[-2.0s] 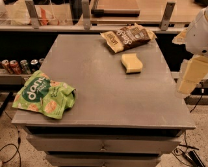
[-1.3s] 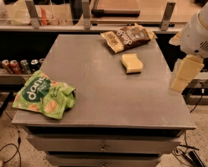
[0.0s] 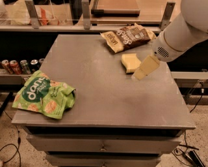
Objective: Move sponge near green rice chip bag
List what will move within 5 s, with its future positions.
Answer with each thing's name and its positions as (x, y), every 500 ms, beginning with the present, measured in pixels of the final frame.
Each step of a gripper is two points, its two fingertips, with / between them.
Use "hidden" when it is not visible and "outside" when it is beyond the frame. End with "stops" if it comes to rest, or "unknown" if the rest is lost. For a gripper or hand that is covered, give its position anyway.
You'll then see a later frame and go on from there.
yellow sponge: (132, 63) (132, 63) (132, 63) (132, 63) (132, 63) (132, 63) (132, 63) (132, 63) (131, 61) (131, 58) (129, 53)
robot gripper: (134, 79)/(149, 44) (129, 76)/(147, 44) (120, 70)/(143, 44) (120, 70)/(147, 49) (118, 68)/(150, 53) (118, 67)/(149, 57) (123, 68)/(142, 60) (123, 68)/(140, 61) (123, 66)/(138, 59) (123, 63)/(137, 56) (121, 58)/(134, 51)

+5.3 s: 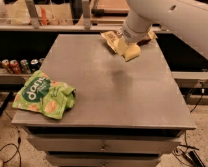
yellow sponge: (127, 50) (124, 51) (115, 53) (99, 56) (84, 59) (72, 61) (66, 60) (63, 59) (59, 58) (61, 61) (64, 73)
robot gripper: (120, 55)/(133, 48) (117, 56)/(129, 49) (109, 60)/(119, 50) (95, 65)/(102, 53) (83, 69)/(85, 55) (72, 70)/(74, 56) (67, 70)/(69, 56) (63, 68)/(66, 55) (60, 67)/(63, 53) (61, 69)/(64, 51) (63, 76)/(67, 44)

